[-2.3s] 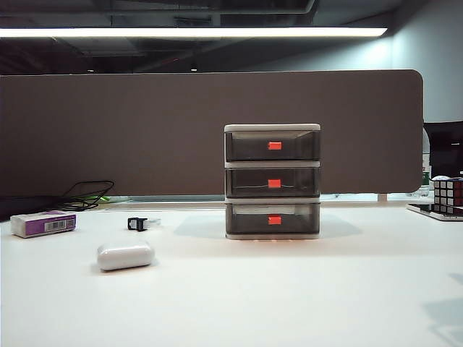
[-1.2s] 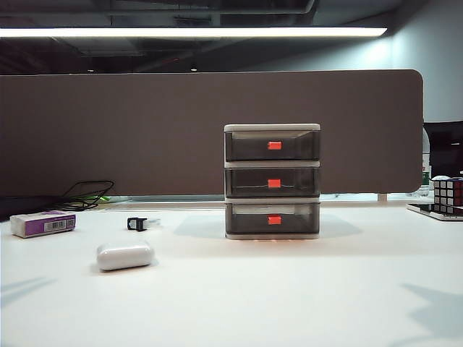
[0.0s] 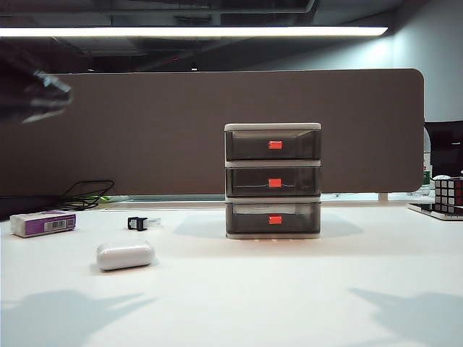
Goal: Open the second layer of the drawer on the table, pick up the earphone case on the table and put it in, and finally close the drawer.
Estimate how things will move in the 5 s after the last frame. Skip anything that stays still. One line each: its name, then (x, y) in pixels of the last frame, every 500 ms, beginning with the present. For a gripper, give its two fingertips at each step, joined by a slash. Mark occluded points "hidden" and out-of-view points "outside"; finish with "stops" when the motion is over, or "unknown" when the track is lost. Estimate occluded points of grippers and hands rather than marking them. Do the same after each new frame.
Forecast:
robot's left gripper: (58, 99)/(63, 88) (175, 103)/(183, 91) (247, 134)/(257, 125) (273, 103)/(286, 94) (265, 165)/(285, 162) (263, 179)/(298, 172) (277, 181)/(309, 174) (258, 181)/(289, 174) (260, 184)/(290, 179) (269, 183)/(282, 181) (273, 182)/(277, 181)
robot's right gripper: outside (431, 51)/(431, 51) (356, 58)/(356, 58) (317, 75)/(317, 75) (292, 78)/(292, 78) (271, 87)/(271, 87) (264, 103)/(264, 103) (264, 118)/(264, 118) (270, 128)/(270, 128) stops

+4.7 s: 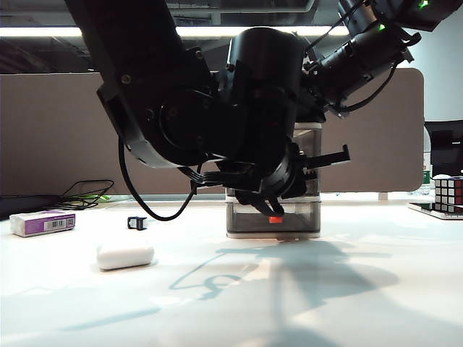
white three-drawer cabinet: (272, 181) (273, 182) (269, 184) (269, 184) (265, 185) (264, 186) (265, 186) (282, 187) (283, 187) (295, 186) (311, 186)
translucent second drawer with red handle: (273, 182) (273, 182) (272, 184) (272, 184) (269, 185) (269, 185) (271, 185) (290, 187) (296, 187) (316, 187) (335, 188)
robot's left gripper: (272, 182)/(278, 181) (279, 185)/(283, 184) (298, 190)/(302, 189) (300, 192)/(303, 191) (314, 195)/(318, 194) (314, 198)/(318, 198) (321, 199)/(325, 198) (348, 197)/(353, 196) (352, 187)/(357, 186) (403, 192)/(408, 191) (462, 219)/outside
robot's right gripper: (270, 128)/(270, 128) (270, 128)/(270, 128) (271, 129)/(271, 129) (269, 130)/(269, 130) (261, 128)/(261, 128) (246, 116)/(246, 116) (248, 130)/(248, 130) stops

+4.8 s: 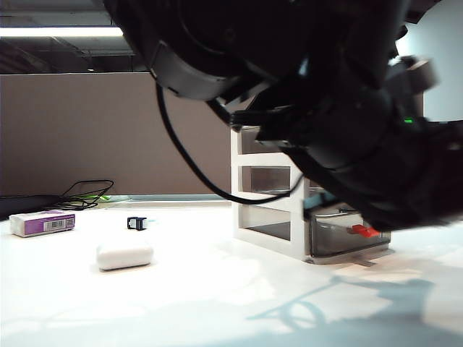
translucent second drawer with red handle: (335, 188) (335, 188) (335, 188) (335, 188) (336, 188) (346, 189) (360, 191) stops
robot's left gripper: (449, 210)/(455, 209) outside (402, 140)/(407, 139) (358, 134)/(363, 133) (340, 152)/(344, 152) (382, 165)/(387, 163) (390, 141)/(394, 141) (209, 131)/(211, 131) (128, 186)/(142, 184) (110, 232)/(125, 236) (85, 226)/(107, 233)

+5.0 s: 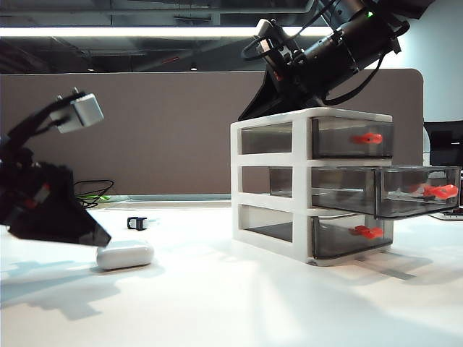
white earphone case: (125, 255) (125, 255) (125, 255) (125, 255) (128, 253) (169, 202) (245, 159) (329, 139) (367, 110) (392, 105) (406, 107)
white three-drawer cabinet: (311, 186) (311, 186) (311, 186) (311, 186) (311, 186) (311, 186) (311, 186) (311, 186) (307, 186) (304, 187) (301, 187)
robot's left gripper: (85, 228)/(107, 236) (101, 255)/(120, 267) (118, 252)/(137, 264) (128, 247)/(146, 256) (132, 252)/(145, 258) (165, 196)/(178, 198) (271, 123)/(295, 117) (327, 141)/(355, 136) (362, 113)/(394, 105) (388, 121)/(424, 115) (392, 99)/(430, 94)
robot's right gripper: (246, 131)/(246, 131) (246, 131)/(246, 131) (246, 131)/(246, 131) (246, 131)/(246, 131) (246, 131)/(246, 131) (246, 131)/(246, 131) (246, 131)/(246, 131) (245, 131)/(245, 131) (242, 130)/(242, 130) (236, 130)/(236, 130) (234, 129)/(234, 129)

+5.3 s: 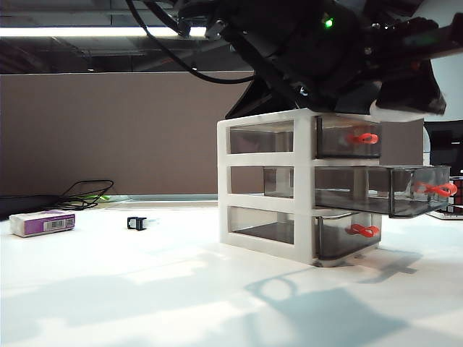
white earphone case: (404, 107) (394, 119) (391, 125) (381, 144) (364, 181) (363, 195) (363, 195) (363, 195) (363, 195) hidden hidden
white three-drawer cabinet: (300, 187) (300, 187) (300, 187) (299, 186) (298, 186) (298, 186) (298, 186) (298, 186) (297, 186) (293, 185) (282, 185)
translucent second drawer with red handle: (357, 191) (357, 191) (357, 191) (356, 191) (356, 190) (356, 190) (356, 190) (356, 190) (343, 189) (315, 187) (294, 185)
robot's left gripper: (399, 102)/(437, 99) (386, 118)/(422, 120) (384, 119)/(420, 121) (382, 120)/(422, 125) (379, 124)/(428, 133) (380, 76)/(431, 77) (454, 110)/(458, 110) outside (445, 170)/(450, 169) (369, 190)/(373, 190) (320, 190)/(324, 191)
robot's right gripper: (233, 129)/(233, 129) (233, 129)/(233, 129) (233, 129)/(233, 129) (233, 129)/(233, 129) (233, 129)/(233, 129) (233, 129)/(233, 129) (232, 126)/(232, 126) (232, 112)/(232, 112) (234, 112)/(234, 112) (246, 122)/(246, 122) (254, 127)/(254, 127)

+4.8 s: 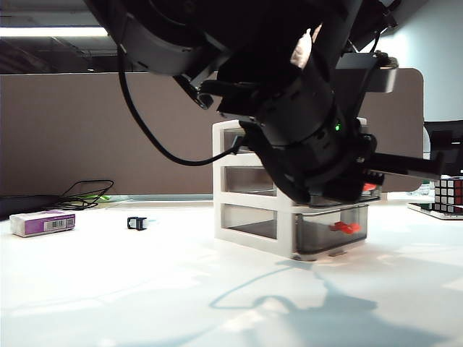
white three-drawer cabinet: (289, 185) (272, 184) (270, 184) (266, 184) (261, 184) stops
translucent second drawer with red handle: (303, 186) (281, 184) (278, 184) (271, 184) (264, 184) stops
robot's left gripper: (342, 189)/(346, 189) (298, 184)/(302, 185) (274, 185)/(277, 186) (283, 124)/(286, 125) outside outside outside (2, 53)/(5, 51) outside outside outside
robot's right gripper: (252, 127)/(252, 127) (254, 128)/(254, 128) (255, 129)/(255, 129) (240, 99)/(240, 99) (313, 8)/(313, 8) (419, 20)/(419, 20) outside outside outside outside outside

